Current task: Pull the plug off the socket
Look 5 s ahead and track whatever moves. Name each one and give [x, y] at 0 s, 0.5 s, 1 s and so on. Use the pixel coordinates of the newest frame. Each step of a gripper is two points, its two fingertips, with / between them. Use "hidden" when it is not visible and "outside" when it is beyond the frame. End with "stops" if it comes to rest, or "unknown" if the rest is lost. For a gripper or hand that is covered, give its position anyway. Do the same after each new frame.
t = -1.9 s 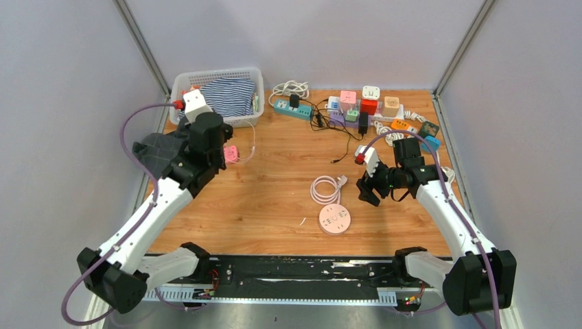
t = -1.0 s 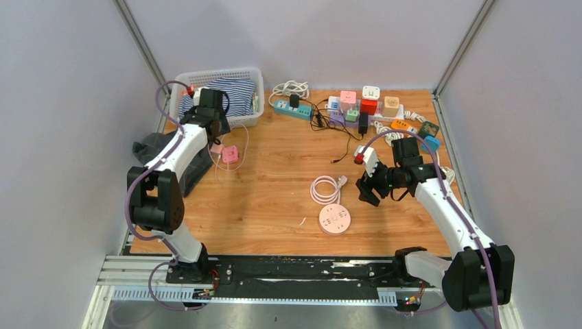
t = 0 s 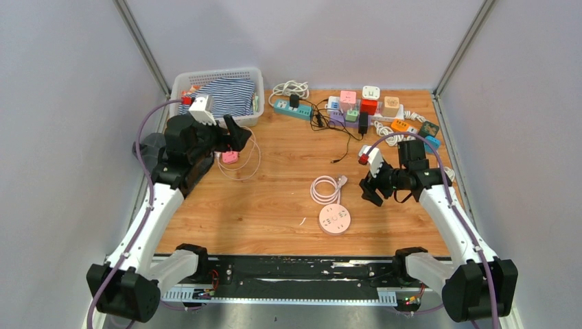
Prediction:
round pink power socket: [335, 218] [335, 218] [335, 218] [335, 218] [335, 218] [337, 214] [297, 207] [257, 201] [240, 199] [223, 201] [220, 202]
robot's left gripper: [229, 130]/[251, 132] [276, 172]/[293, 186] [306, 184]/[325, 196] [309, 177]/[325, 181] [314, 180]/[322, 182] [303, 186]/[303, 186] [273, 178]/[273, 178] [223, 179]/[223, 179] [193, 181]/[193, 181] [170, 195]/[170, 195] [159, 210]/[167, 189]

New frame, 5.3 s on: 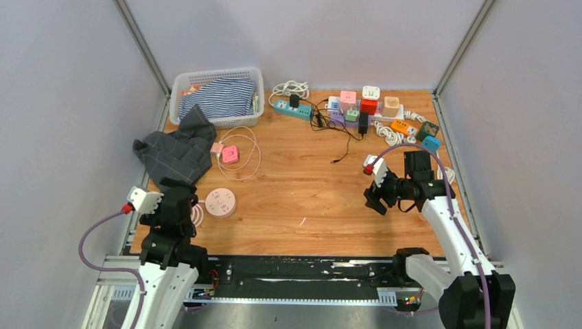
bundled white power cord: [444, 186] [444, 186] [444, 186] hidden hidden hidden [444, 186] [444, 186] [444, 186] [442, 185] [424, 179]
robot's left gripper: [167, 206]/[180, 181] [227, 173]/[245, 165] [249, 155]/[276, 167] [239, 163]/[263, 180] stops
robot's right gripper: [366, 204]/[375, 187] [366, 204]/[375, 187] [367, 204]/[376, 187] [371, 202]/[381, 186] [379, 198]/[392, 183] [391, 183]/[413, 170] [414, 176]/[441, 172] [428, 186]/[453, 186] [436, 193]/[452, 194] [437, 192]/[444, 193] [422, 182]/[428, 182]

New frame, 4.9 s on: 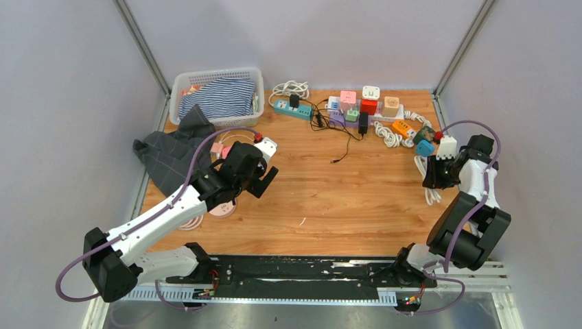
orange power strip: [411, 132] [413, 144] [406, 158] hidden hidden [383, 174] [382, 175] stops
dark green cube socket: [426, 135] [413, 149] [391, 168] [382, 174] [380, 176] [378, 178] [378, 178] [377, 178] [377, 178] [376, 178] [373, 179]
blue plug: [425, 148] [403, 155] [378, 168] [369, 172] [367, 173] [366, 175] [365, 175] [365, 175] [365, 175] [363, 176] [360, 177]
bundled white power cord: [427, 180] [400, 179] [366, 192] [353, 214] [351, 225] [349, 234] stops
robot's right gripper: [424, 184]/[429, 183] [402, 177]/[406, 175] [365, 200]/[367, 195] [355, 221]/[356, 216] [354, 233]/[353, 220] [357, 221]/[360, 201] [373, 178]/[387, 159] [372, 176]/[387, 159] [376, 179]/[390, 163] [374, 181]/[385, 166] [369, 182]/[377, 169]

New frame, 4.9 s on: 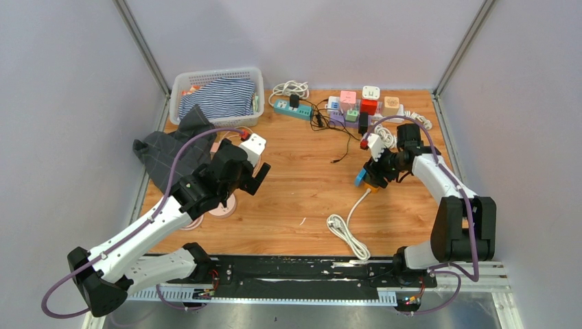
orange power strip: [379, 176] [370, 180] [360, 183] [352, 186] [349, 186] [349, 186] [349, 186] [349, 186] stops
dark green cube socket: [374, 179] [366, 184] [357, 189] [350, 192] [348, 193] stops
blue plug: [361, 176] [353, 182] [346, 189] [339, 194] [337, 195] [337, 195] [337, 195] [335, 195] stops
bundled white power cord: [348, 236] [343, 244] [337, 251] [333, 254] [332, 254] stops
robot's left gripper: [231, 159]/[257, 174] [231, 158]/[257, 174] [242, 160]/[267, 177] [275, 184]/[294, 199] [299, 197]/[315, 217] [318, 194]/[337, 212] [319, 195]/[337, 210] [326, 187]/[345, 198] [322, 189]/[339, 199] [325, 191]/[335, 198] [328, 200]/[332, 205]
robot's right gripper: [370, 182]/[378, 169] [362, 186]/[368, 173] [354, 194]/[357, 180] [348, 196]/[350, 181] [347, 197]/[348, 182] [347, 197]/[347, 182] [346, 197]/[347, 182] [346, 197]/[346, 183] stops

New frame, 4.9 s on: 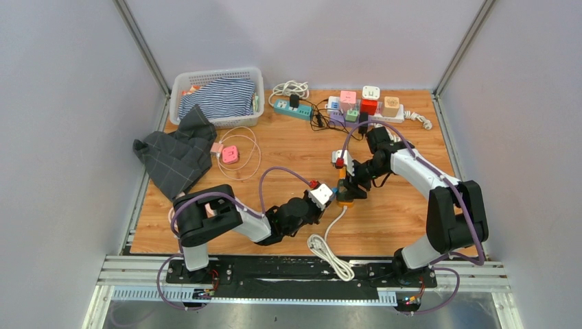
orange power strip: [346, 187] [340, 192] [340, 193] [340, 195] [340, 197] [334, 198] stops
dark green cube socket: [345, 194] [342, 199] [342, 201] [343, 203] [344, 204] [339, 205] stops
blue plug: [332, 195] [330, 203] [330, 204] [329, 206] [328, 208] [325, 209] [325, 208] stops
robot's left gripper: [329, 199]/[332, 202] [329, 203]/[335, 211] [330, 205]/[331, 208] [328, 210]/[330, 213] [331, 210]/[332, 213] [323, 210]/[325, 213] [326, 209]/[327, 212] [323, 210]/[325, 212] stops
robot's right gripper: [345, 199]/[344, 184] [343, 205]/[340, 190] [343, 208]/[340, 193] [343, 212]/[338, 198] [345, 212]/[340, 198] [340, 213]/[335, 199] stops

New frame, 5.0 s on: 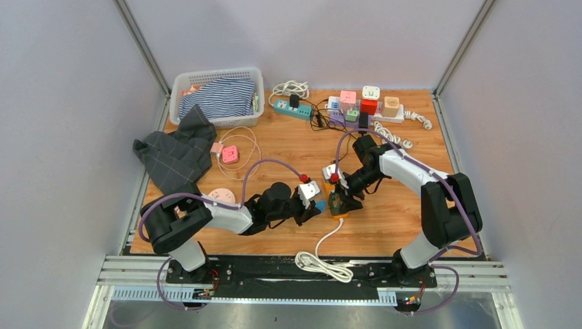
blue plug: [320, 206] [312, 200] [300, 190] [272, 175] [250, 165] hidden hidden hidden hidden [224, 181] [223, 179]
robot's left gripper: [319, 208]/[321, 211] [313, 203]/[315, 206] [300, 191]/[302, 193] [272, 176]/[275, 178] [250, 167]/[254, 168] [232, 168]/[235, 167] [223, 171]/[226, 170] [210, 175]/[226, 167] [205, 179]/[225, 169] [218, 176]/[239, 167] [278, 186]/[293, 196]
robot's right gripper: [340, 213]/[335, 199] [347, 221]/[341, 199] [352, 215]/[348, 190] [353, 212]/[352, 187] [353, 211]/[353, 187] [353, 210]/[352, 186] [353, 210]/[352, 186] [353, 210]/[352, 186] [353, 212]/[352, 188] [354, 211]/[354, 187] [356, 218]/[357, 194]

